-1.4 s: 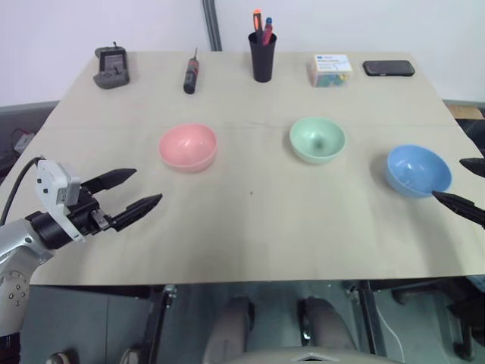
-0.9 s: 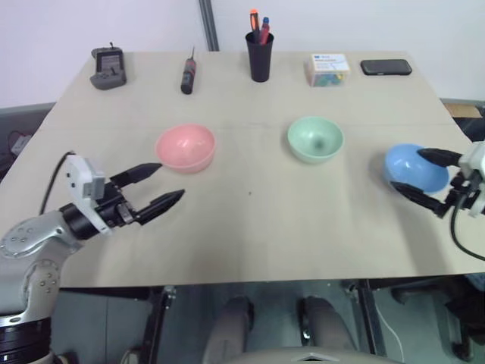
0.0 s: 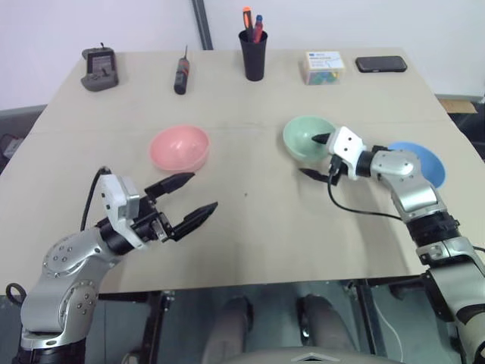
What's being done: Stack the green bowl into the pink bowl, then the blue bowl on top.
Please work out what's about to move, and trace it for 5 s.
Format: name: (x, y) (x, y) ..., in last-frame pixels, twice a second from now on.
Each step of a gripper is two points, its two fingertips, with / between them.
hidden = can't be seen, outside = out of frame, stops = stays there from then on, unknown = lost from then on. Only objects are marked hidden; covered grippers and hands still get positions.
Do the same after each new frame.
pink bowl: (180, 149) (183, 148) (185, 146) (204, 149) (264, 183) (263, 187) stops
green bowl: (311, 139) (313, 139) (314, 140) (314, 140) (313, 139) (306, 138) (314, 139) (309, 127) (279, 150) (272, 168) (265, 183)
left gripper: (195, 174)/(218, 202) (177, 153)/(203, 185) (182, 143)/(199, 169) (207, 164)/(212, 172) (255, 197)/(261, 209) (229, 164)/(246, 195) (206, 178)/(226, 212) (198, 181)/(221, 213) (203, 178)/(224, 211) (216, 174)/(233, 211) (225, 172)/(241, 211)
right gripper: (311, 138)/(299, 168) (314, 135)/(300, 170) (321, 133)/(304, 172) (334, 137)/(314, 174) (359, 142)/(336, 176) (341, 136)/(324, 168) (317, 152)/(312, 167) (312, 147)/(300, 158) (316, 161)/(302, 174) (353, 161)/(339, 171) (380, 162)/(371, 167)

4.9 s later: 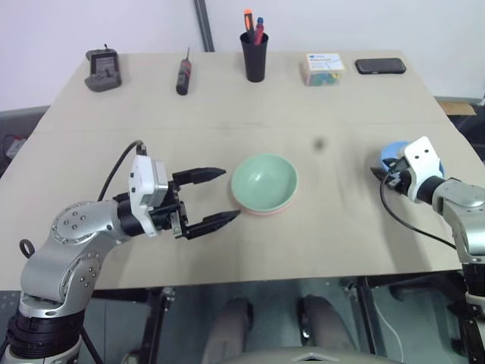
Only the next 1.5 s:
blue bowl: (411, 166) (343, 149) (284, 164) (274, 180)
left gripper: (226, 171)/(241, 211) (213, 181)/(231, 215) (202, 186)/(223, 216) (200, 184)/(224, 214)
right gripper: (383, 160)/(370, 168) (324, 163)/(319, 170) (287, 156)/(279, 179) (310, 149)/(298, 178)

